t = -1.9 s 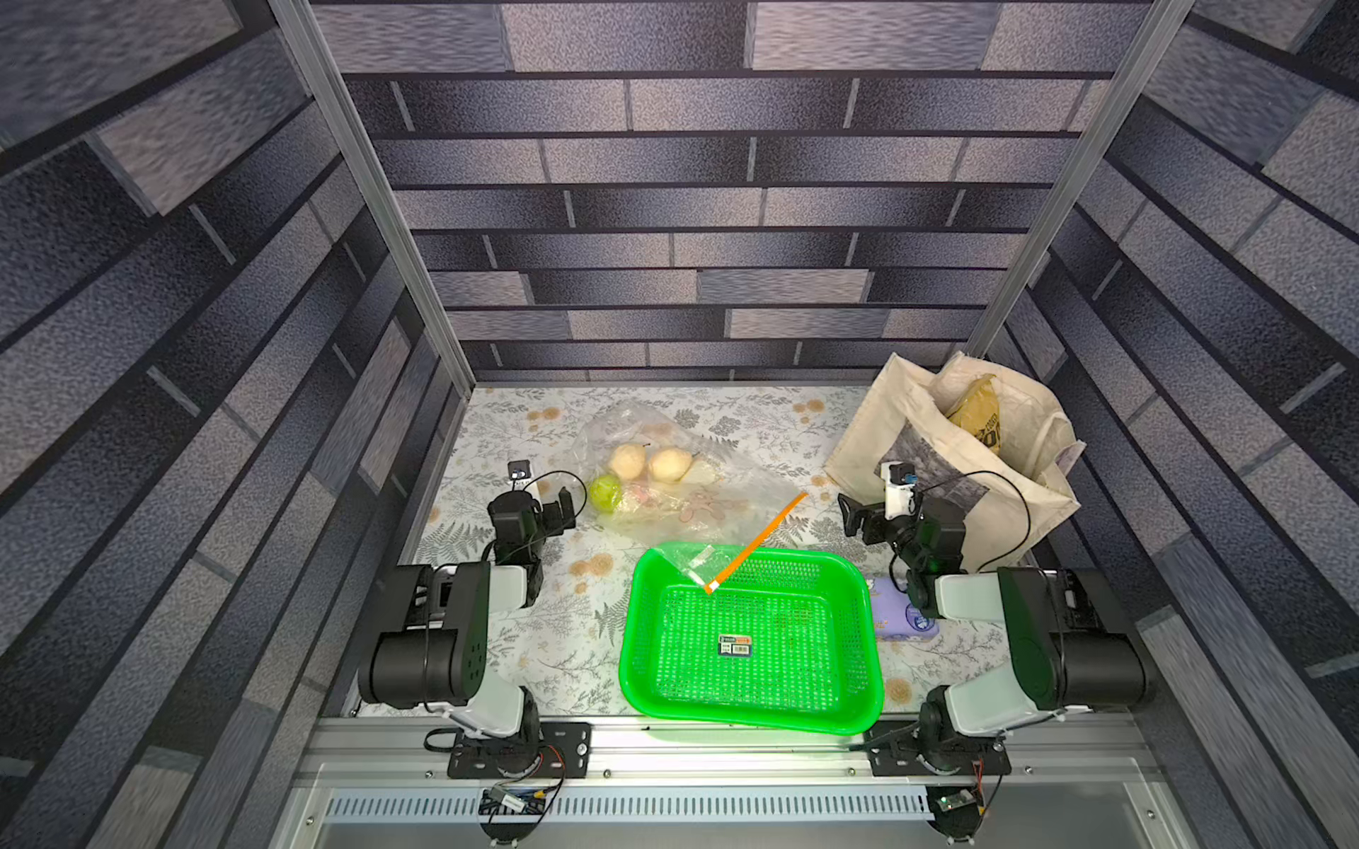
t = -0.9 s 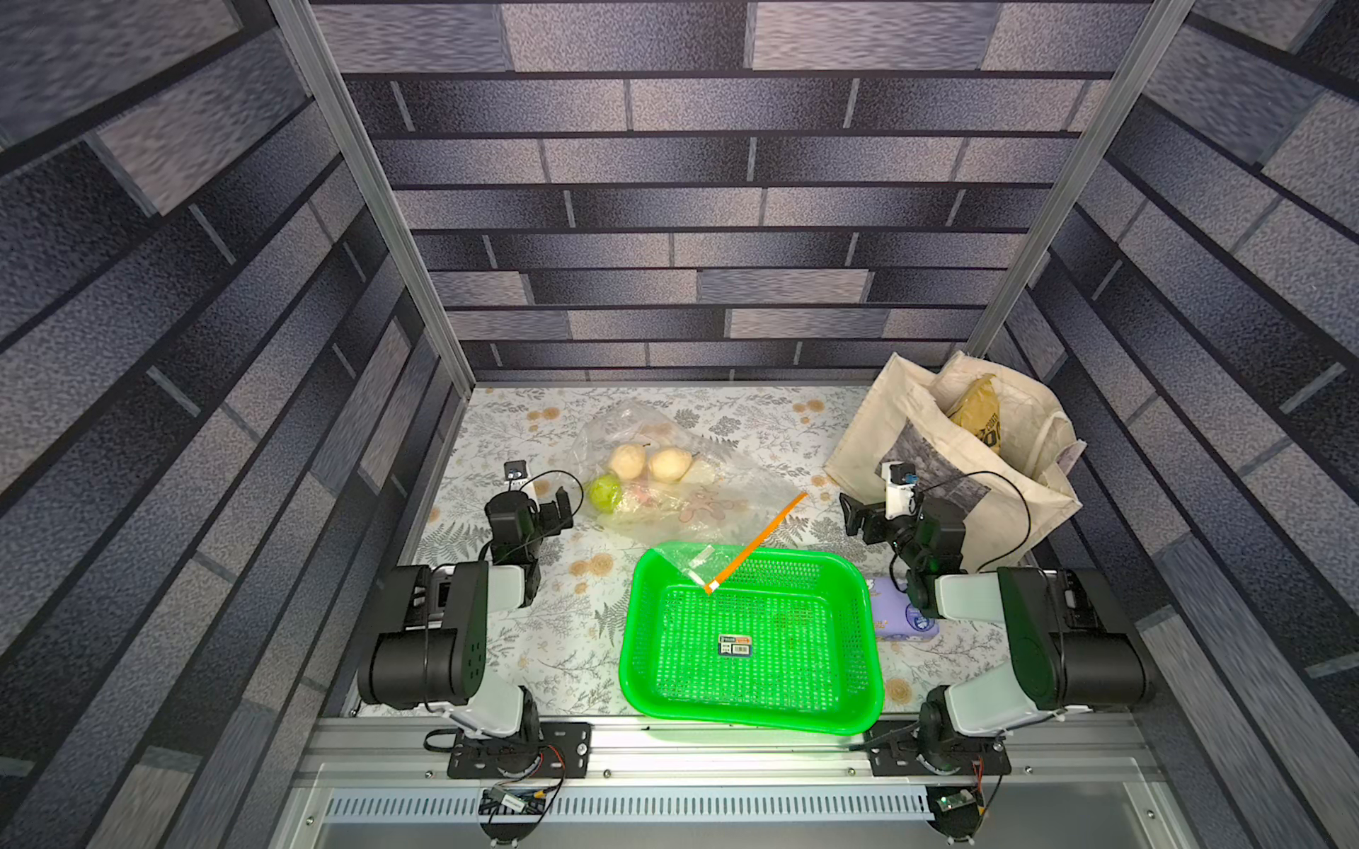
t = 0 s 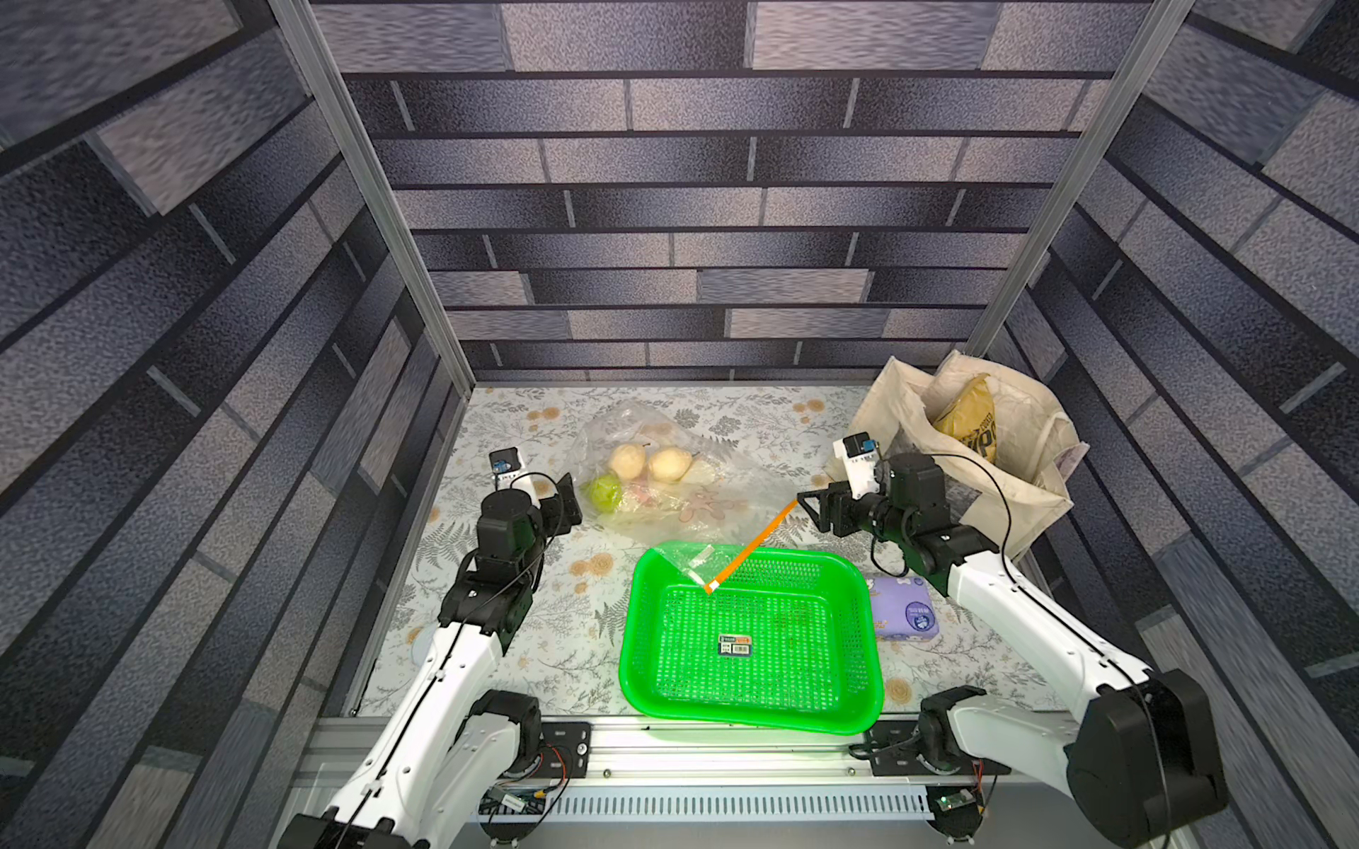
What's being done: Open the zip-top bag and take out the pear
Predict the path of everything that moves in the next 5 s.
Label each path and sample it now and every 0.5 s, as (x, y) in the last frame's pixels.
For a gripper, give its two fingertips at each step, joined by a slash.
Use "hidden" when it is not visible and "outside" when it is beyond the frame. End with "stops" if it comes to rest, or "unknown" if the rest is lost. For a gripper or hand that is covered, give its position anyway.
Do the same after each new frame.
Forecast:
robot's left gripper: (519, 488)/(568, 478) (564, 502)/(606, 499) (606, 510)/(643, 513) (644, 519)/(676, 520) (658, 562)/(686, 546) (673, 583)/(700, 565) (691, 561)/(700, 555) (692, 515)/(692, 515) (677, 497)/(687, 491) (694, 561)/(726, 538) (706, 581)/(741, 561)
robot's right gripper: (798, 497)/(828, 488) (791, 513)/(815, 506) (787, 520)/(807, 514) (776, 524)/(796, 520) (774, 523)/(794, 522) (775, 527)/(795, 525) (776, 527)/(795, 524) (774, 533)/(795, 507) (743, 541)/(762, 503) (767, 530)/(800, 499) (782, 528)/(818, 505)

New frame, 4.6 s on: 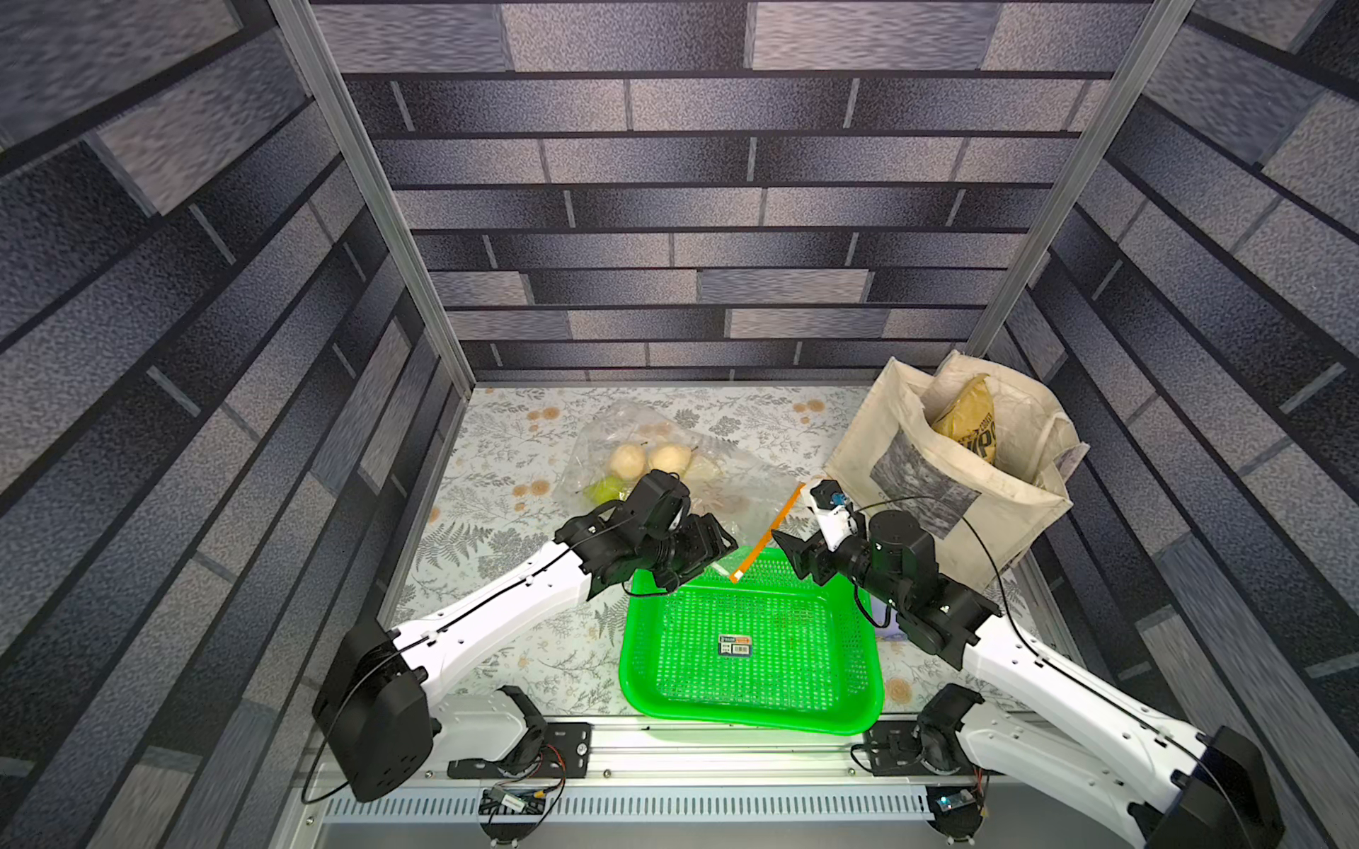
clear zip-top bag with orange zipper: (690, 486) (690, 484) (690, 482) (683, 469) (674, 457) (656, 451) (637, 448) (664, 455) (676, 445) (685, 441) (691, 440)
green pear: (607, 492) (607, 492) (607, 492) hidden hidden hidden hidden (642, 514) stops
pale round fruit: (626, 461) (626, 461) (626, 461) hidden hidden hidden (610, 479) (646, 493) (653, 492) stops
robot's left gripper: (703, 569)/(736, 547) (704, 580)/(738, 561) (711, 559)/(723, 551) (689, 510)/(690, 509) (656, 469)/(656, 469) (645, 459)/(645, 459) (607, 421)/(633, 405) (589, 366)/(634, 380) (622, 355)/(665, 392) (645, 362)/(681, 384) (671, 353)/(672, 353)
robot's right gripper: (773, 531)/(807, 505) (784, 527)/(820, 504) (784, 527)/(819, 504) (771, 534)/(800, 503) (733, 510)/(754, 470) (693, 478)/(702, 457) (686, 421)/(687, 419) (701, 372)/(702, 371) (726, 359)/(727, 357) (724, 375)/(725, 374) (727, 387)/(743, 360)

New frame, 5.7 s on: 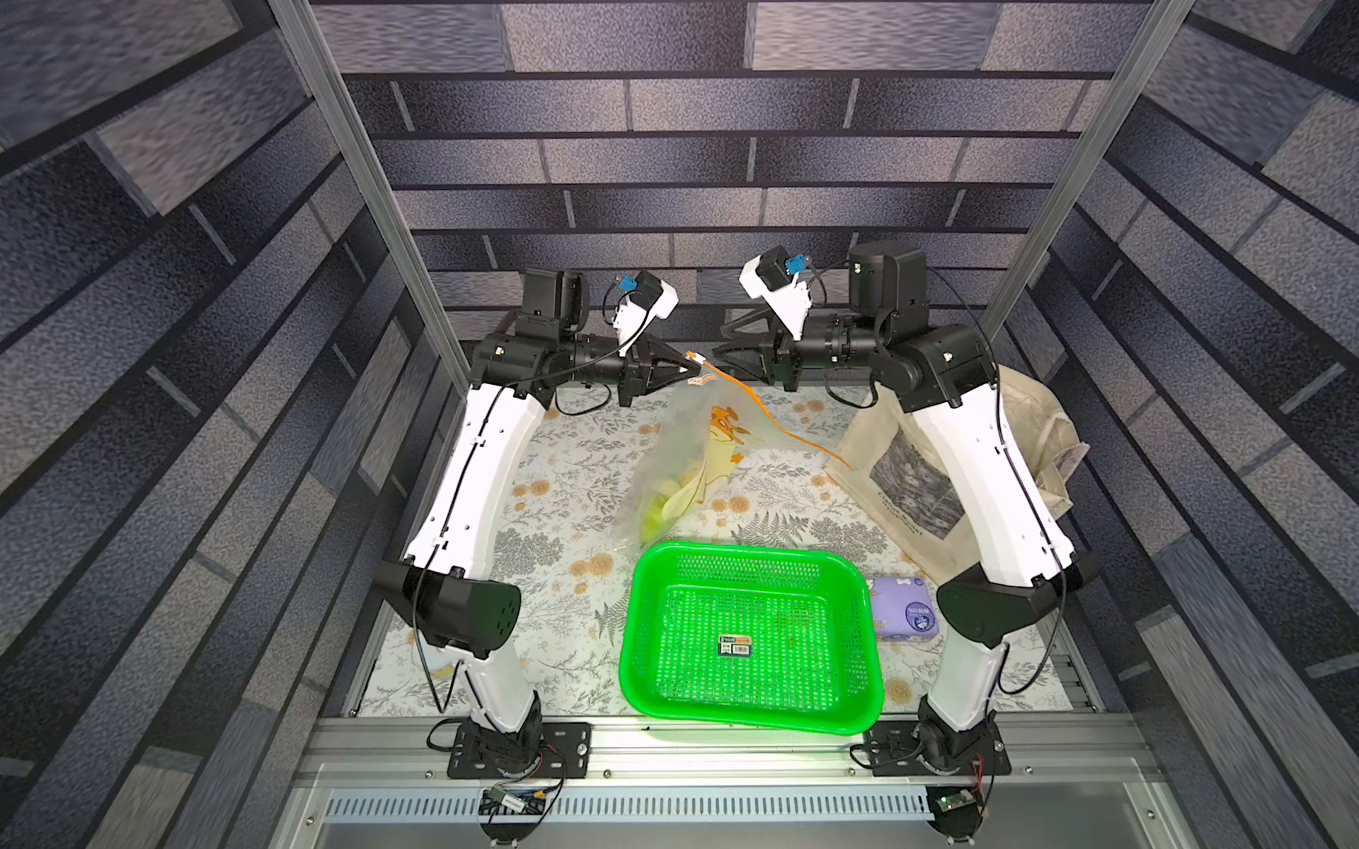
clear zip-top bag with orange zipper: (726, 452) (728, 454) (726, 454) (726, 454) (725, 454) (724, 454) (719, 455) (706, 448) (675, 420) (636, 390) (617, 359)
green pear: (658, 512) (658, 512) (658, 512) (658, 512) (658, 512) (658, 512) (658, 513) (652, 514) (620, 496) (582, 475) (559, 454)
pale round fruit: (673, 497) (673, 497) (673, 497) (673, 497) (673, 497) (673, 497) (673, 498) (668, 495) (644, 482) (617, 469) (595, 450)
pale round fruit: hidden hidden hidden hidden hidden hidden hidden hidden (673, 476) (657, 467) (632, 447)
robot's left gripper: (700, 370)/(700, 370) (705, 375)/(705, 376) (705, 376)/(705, 377) (706, 374)/(706, 375) (707, 378)/(707, 378) (707, 379)/(707, 379) (700, 374)/(700, 374) (692, 371)/(692, 371) (632, 326)/(633, 326) (574, 302)/(575, 302) (560, 250)/(561, 250)
robot's right gripper: (713, 354)/(722, 333) (689, 380)/(693, 363) (701, 373)/(705, 359) (701, 372)/(706, 354) (698, 369)/(703, 353) (697, 366)/(699, 359) (699, 364)/(701, 358) (701, 370)/(703, 364) (735, 392)/(737, 387) (777, 394)/(781, 389) (763, 391)/(784, 372)

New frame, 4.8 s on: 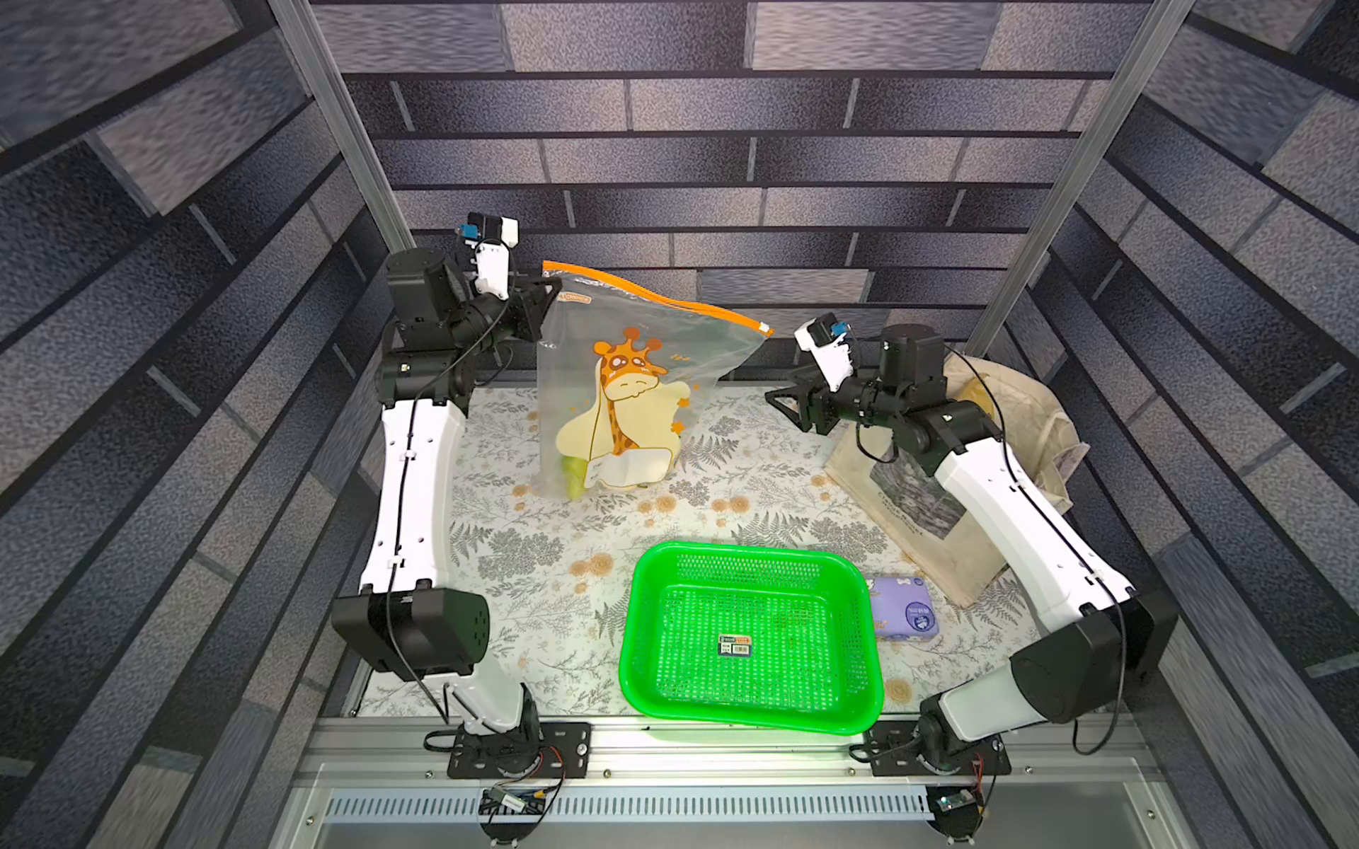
clear zip-top bag with orange zipper: (626, 378) (613, 349) (669, 437) (678, 451) stops
green pear: (573, 473) (547, 436) (592, 475) hidden hidden hidden hidden hidden hidden hidden hidden
pale round fruit: (609, 467) (578, 431) hidden hidden hidden hidden hidden hidden hidden hidden hidden
pale round fruit: (648, 463) (614, 429) hidden hidden hidden hidden hidden hidden hidden hidden hidden
robot's left gripper: (560, 282)/(560, 282) (558, 241)/(559, 241) (695, 418)/(695, 419) (720, 443)/(722, 445) (725, 460)/(727, 462) (724, 464)/(726, 465) stops
robot's right gripper: (764, 397)/(785, 377) (765, 406)/(787, 388) (768, 424)/(789, 414) (783, 443)/(799, 446) (796, 473)/(799, 474) (790, 483)/(790, 483) (783, 470)/(784, 471) (782, 467)/(782, 467) (785, 470)/(786, 471) (779, 467)/(780, 467) (769, 448)/(770, 448)

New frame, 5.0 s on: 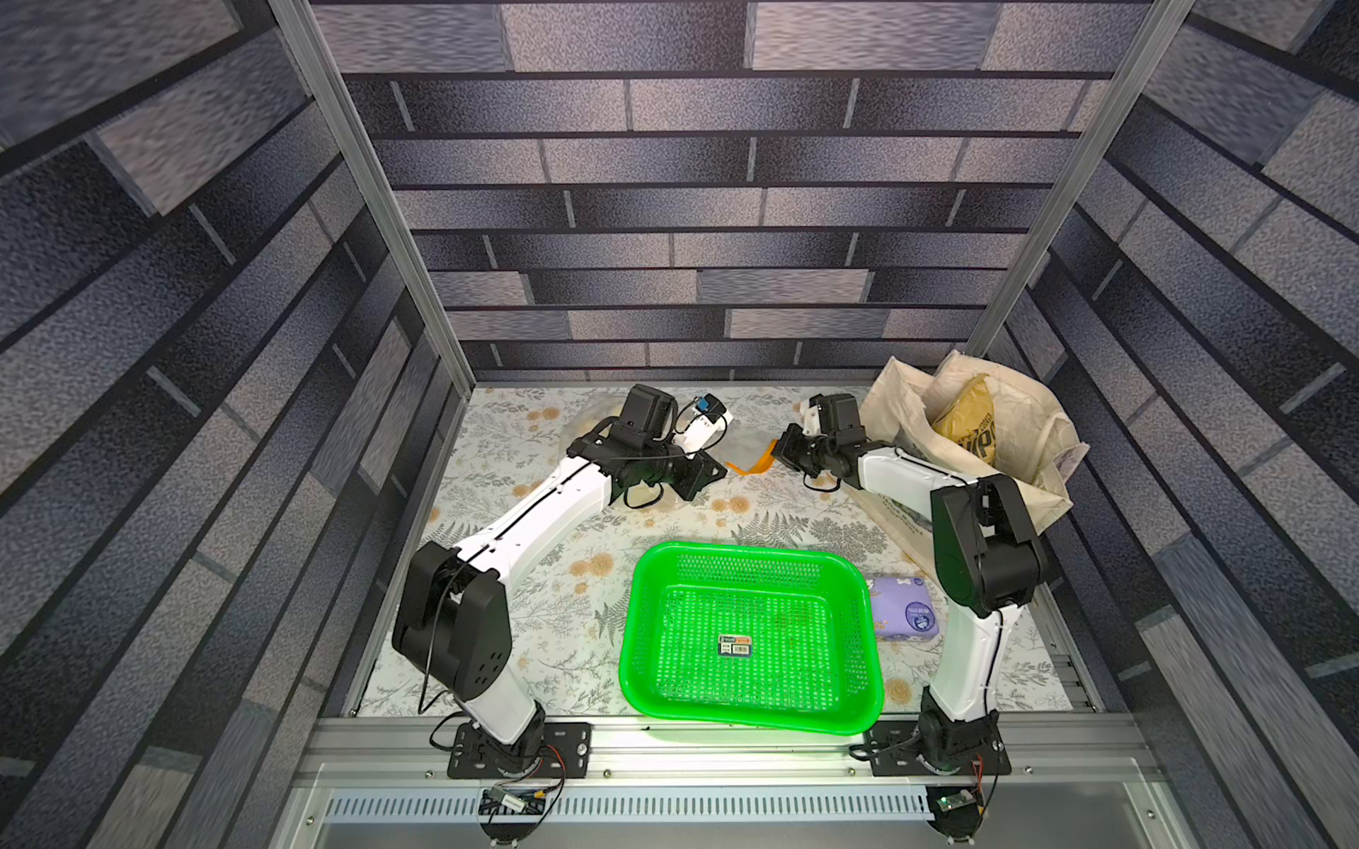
robot's left gripper: (724, 473)/(726, 475) (725, 472)/(732, 479) (697, 448)/(715, 463) (671, 441)/(694, 455) (685, 433)/(708, 443) (703, 443)/(725, 454) (713, 452)/(734, 462) (720, 458)/(741, 468) (720, 459)/(741, 468) (720, 459)/(740, 468) (677, 453)/(703, 458)
robot's right gripper: (769, 448)/(770, 448) (749, 455)/(758, 463) (739, 444)/(749, 450) (736, 436)/(747, 436) (713, 462)/(725, 455) (720, 455)/(732, 464) (753, 456)/(765, 476) (765, 436)/(773, 458) (769, 429)/(777, 450) (767, 445)/(774, 463) (771, 435)/(772, 436)

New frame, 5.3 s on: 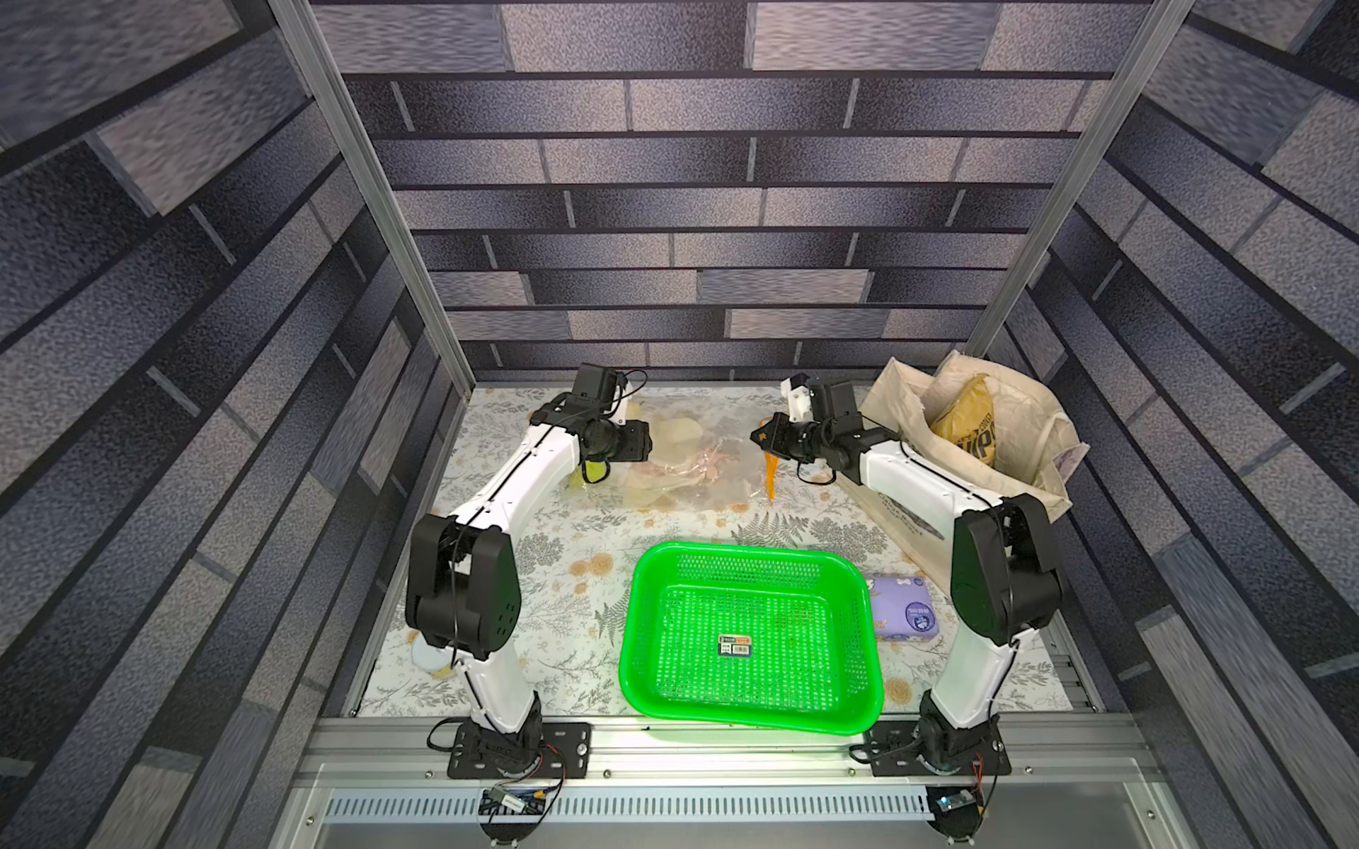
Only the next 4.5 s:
green pear: (584, 471) (597, 475) (597, 475) (601, 474) (635, 478) (652, 482) (675, 473) (697, 468) stops
pale round fruit: hidden (597, 441) (597, 439) (600, 441) (615, 452) (626, 457) (635, 458) (633, 459) (637, 461) (653, 462)
pale round fruit: (629, 418) (629, 422) (629, 422) (627, 422) (643, 430) (651, 438) (660, 442) (665, 446) (668, 448) (678, 445)
robot's left gripper: (620, 447)/(650, 447) (559, 429)/(591, 423) (565, 448)/(588, 441) (582, 451)/(582, 451) (605, 403)/(606, 403) (597, 406)/(598, 406) (587, 389)/(587, 389) (565, 412)/(565, 412) (576, 398)/(577, 398) (579, 387)/(580, 387)
robot's right gripper: (750, 436)/(751, 437) (748, 427)/(749, 427) (747, 435)/(748, 435) (748, 440)/(749, 440) (743, 457)/(744, 457) (745, 457)/(746, 457) (752, 462)/(753, 462) stops

